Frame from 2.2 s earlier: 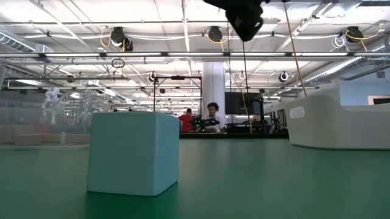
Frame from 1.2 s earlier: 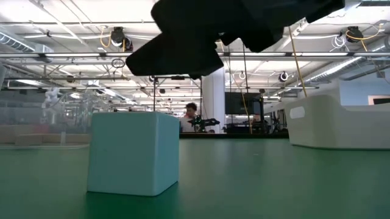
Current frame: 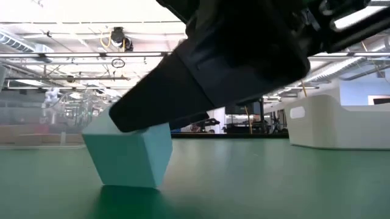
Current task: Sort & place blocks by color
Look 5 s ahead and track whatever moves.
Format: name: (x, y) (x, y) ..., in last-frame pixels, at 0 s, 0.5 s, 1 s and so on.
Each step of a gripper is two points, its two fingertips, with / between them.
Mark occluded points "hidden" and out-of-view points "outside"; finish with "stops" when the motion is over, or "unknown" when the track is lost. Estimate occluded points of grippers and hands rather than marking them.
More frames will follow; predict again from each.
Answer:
light blue cube: (128, 144) (141, 153) (152, 154) (154, 153) (154, 153) (156, 154) (161, 153) (198, 85) hidden hidden hidden
robot's left gripper: outside outside outside outside outside outside outside outside outside (172, 9)/outside (182, 24)/outside
robot's right gripper: (104, 97)/(104, 123) (123, 117)/(123, 148) (113, 21)/(113, 84) (198, 32)/(149, 63) (200, 42)/(145, 61) (183, 94)/(126, 101) (162, 121)/(132, 128) (188, 72)/(174, 82) outside outside outside

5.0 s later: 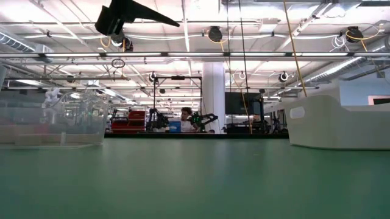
robot's left gripper: (182, 24)/outside (195, 0)/outside outside (122, 19)/(127, 15) (98, 43)/(99, 41) (112, 51)/(115, 44) (118, 52)/(119, 41) (115, 64)/(116, 54) stops
robot's right gripper: outside outside outside/(375, 40) (304, 25)/(301, 39) (271, 35)/(275, 46) (266, 41)/(271, 53) (269, 46)/(273, 57) (270, 54)/(274, 63) (276, 54)/(278, 66) (280, 63)/(281, 74) (280, 63)/(281, 74)

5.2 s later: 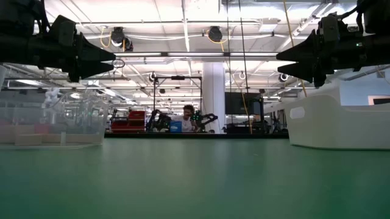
robot's left gripper: (115, 66)/(116, 56) (108, 47)/(108, 33) (104, 42)/(104, 28) (97, 42)/(101, 29) (86, 41)/(93, 30) stops
robot's right gripper: (280, 63)/(281, 74) (283, 48)/(284, 61) (288, 36)/(288, 52) (290, 47)/(290, 60) (292, 43)/(295, 56) (292, 48)/(297, 60) stops

